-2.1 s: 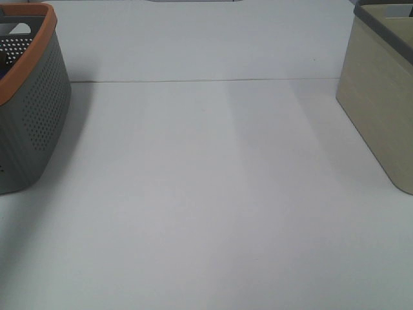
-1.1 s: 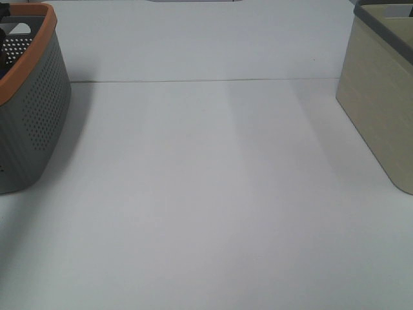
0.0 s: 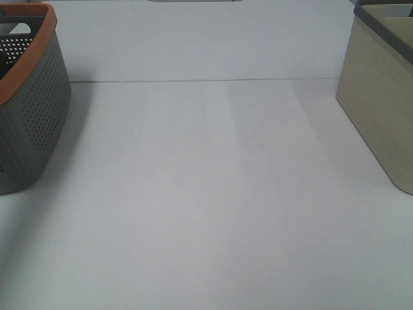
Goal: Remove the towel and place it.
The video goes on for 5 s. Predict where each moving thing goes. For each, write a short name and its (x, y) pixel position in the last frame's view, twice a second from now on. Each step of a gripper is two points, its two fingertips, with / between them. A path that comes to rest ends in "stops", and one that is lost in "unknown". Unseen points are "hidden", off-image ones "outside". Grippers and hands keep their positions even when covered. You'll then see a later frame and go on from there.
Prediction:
dark grey towel: hidden hidden (19, 17) (134, 27) (184, 48) (192, 61) (194, 74) (196, 84) stops
right gripper: outside outside outside outside outside outside outside (229, 132)/(243, 145) (217, 125)/(224, 136) (206, 119)/(207, 129) (199, 120)/(201, 128)

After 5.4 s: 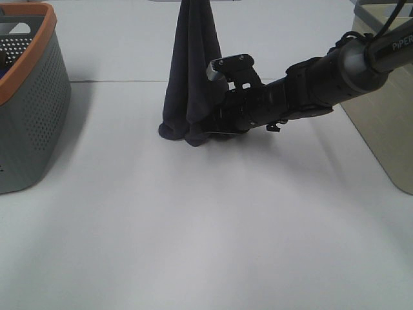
dark grey towel: (196, 81) (196, 79) (205, 69) (237, 71) (229, 66) (227, 62) (228, 60) (232, 114) (222, 134) (217, 148) (216, 152)
left gripper: outside outside outside outside outside outside (160, 32)/(160, 39) (160, 107)/(159, 116) (144, 146)/(143, 154) (133, 146)/(125, 170) outside
right gripper: (199, 123)/(201, 129) (208, 112)/(211, 119) (240, 87)/(248, 99) outside outside outside (294, 46)/(299, 52) (308, 132)/(315, 136) (302, 205)/(314, 211) (300, 208)/(316, 225) outside

